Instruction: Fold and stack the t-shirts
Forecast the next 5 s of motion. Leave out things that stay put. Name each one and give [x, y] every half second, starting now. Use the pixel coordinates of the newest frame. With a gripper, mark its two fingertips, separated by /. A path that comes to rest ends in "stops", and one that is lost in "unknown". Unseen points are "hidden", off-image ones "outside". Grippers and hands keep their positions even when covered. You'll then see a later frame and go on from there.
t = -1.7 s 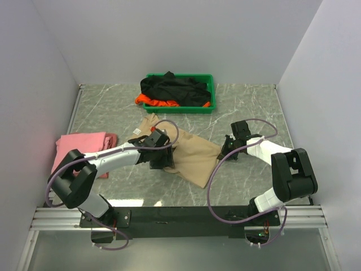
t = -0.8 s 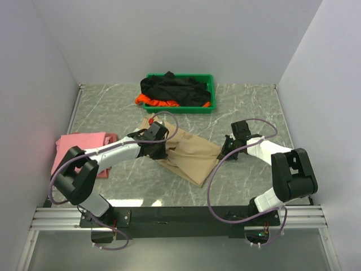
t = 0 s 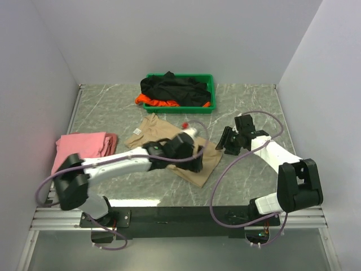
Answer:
tan t-shirt: [175, 148] [175, 148] [177, 150] [184, 154] [191, 155] [182, 149] [176, 149] [173, 148] [172, 148] [173, 149] [170, 158]
robot's left gripper: [186, 162]/[202, 168] [200, 181]/[211, 188] [206, 184]/[206, 184] [219, 187]/[219, 187] [207, 166]/[207, 166] [169, 147]/[169, 147] [148, 146]/[148, 146] [134, 155]/[147, 147] [132, 160]/[148, 150] [141, 167]/[155, 157] [138, 168]/[153, 157]
robot's right gripper: [216, 148]/[224, 152] [215, 150]/[222, 153] [219, 152]/[219, 152] [234, 151]/[234, 151] [232, 138]/[232, 138] [203, 121]/[203, 121] [181, 118]/[181, 118] [169, 121]/[175, 122] [172, 125]/[186, 124] [179, 146]/[192, 146] [172, 173]/[186, 174]

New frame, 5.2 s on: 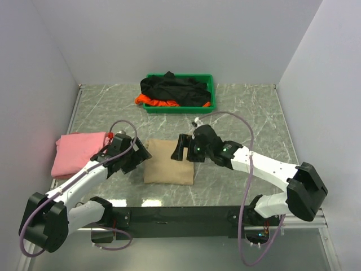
tan t-shirt: [169, 161] [169, 161] [169, 161] [162, 157] [142, 149] [128, 143] [119, 145] [107, 147] [95, 146] [88, 144] [82, 144]
robot's left gripper: [136, 166]/[151, 156] [142, 159]/[155, 152] [150, 157]/[157, 155] [145, 151]/[145, 151] [128, 134]/[128, 134] [116, 131]/[116, 131] [106, 143]/[106, 143] [92, 133]/[92, 133] [78, 138]/[78, 138] [68, 132]/[68, 132] [59, 136]/[60, 135]
robot's right gripper: [172, 157]/[186, 158] [174, 144]/[187, 147] [175, 146]/[188, 150] [191, 130]/[205, 132] [206, 140]/[221, 144] [211, 139]/[227, 144] [210, 141]/[226, 146] [210, 142]/[225, 147] stops

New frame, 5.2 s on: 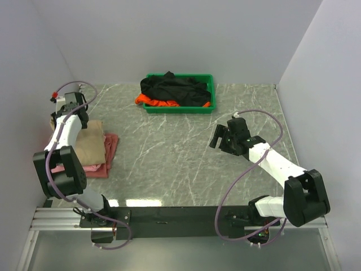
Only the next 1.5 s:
robot's left gripper: [55, 137]/[56, 137] [42, 142]/[61, 134] [69, 104]/[88, 90] [138, 128]/[157, 123]
robot's right gripper: [211, 145]/[226, 150] [211, 146]/[226, 151] [213, 140]/[229, 146] [224, 137]/[240, 143]

